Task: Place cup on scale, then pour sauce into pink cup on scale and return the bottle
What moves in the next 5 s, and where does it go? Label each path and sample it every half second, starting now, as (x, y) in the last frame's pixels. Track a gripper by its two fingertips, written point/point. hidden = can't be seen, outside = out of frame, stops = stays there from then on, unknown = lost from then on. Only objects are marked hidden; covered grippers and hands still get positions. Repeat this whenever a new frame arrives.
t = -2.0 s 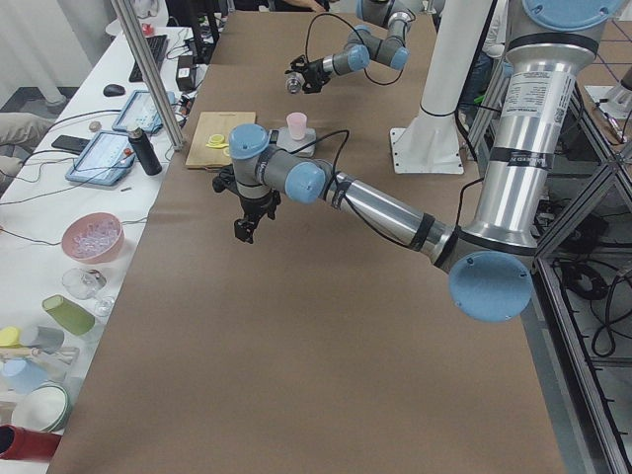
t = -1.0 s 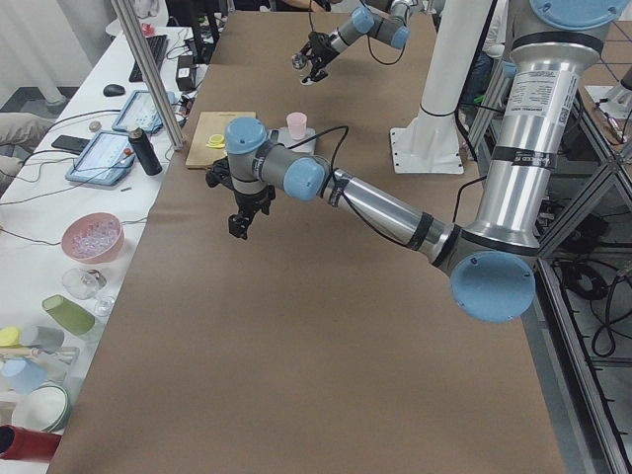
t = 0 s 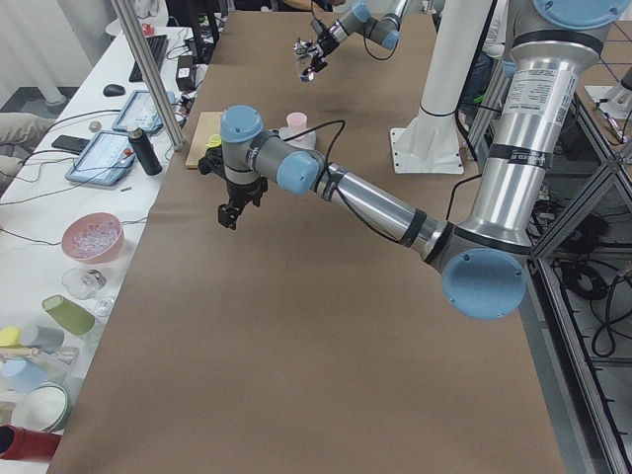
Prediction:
robot's left gripper: (232, 228)/(255, 208) (227, 238)/(252, 218) stops

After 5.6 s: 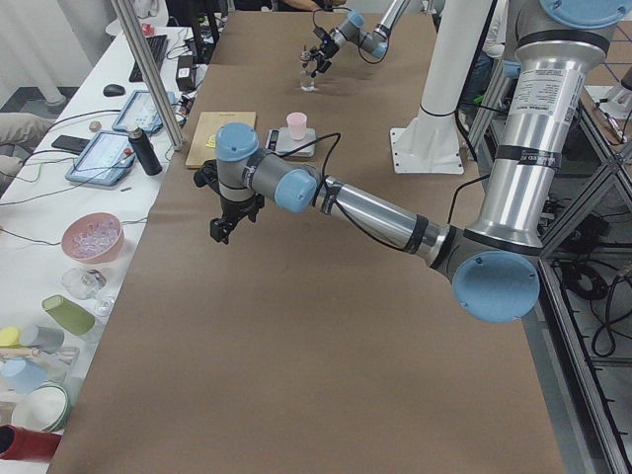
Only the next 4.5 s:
robot's left gripper: (226, 241)/(251, 222) (225, 241)/(251, 221) (225, 241)/(251, 221) (226, 242)/(251, 222) (224, 244)/(249, 224) (227, 272)/(252, 248) (226, 321)/(248, 289) (238, 370)/(256, 333) (248, 390)/(262, 350) (254, 400)/(266, 359)
robot's right gripper: (309, 74)/(301, 64) (311, 70)/(304, 61) (318, 64)/(311, 54) (321, 55)/(315, 47) (311, 27)/(308, 23) (302, 15)/(301, 10) (291, 7)/(292, 1) (294, 8)/(295, 0) (299, 6)/outside (302, 7)/outside

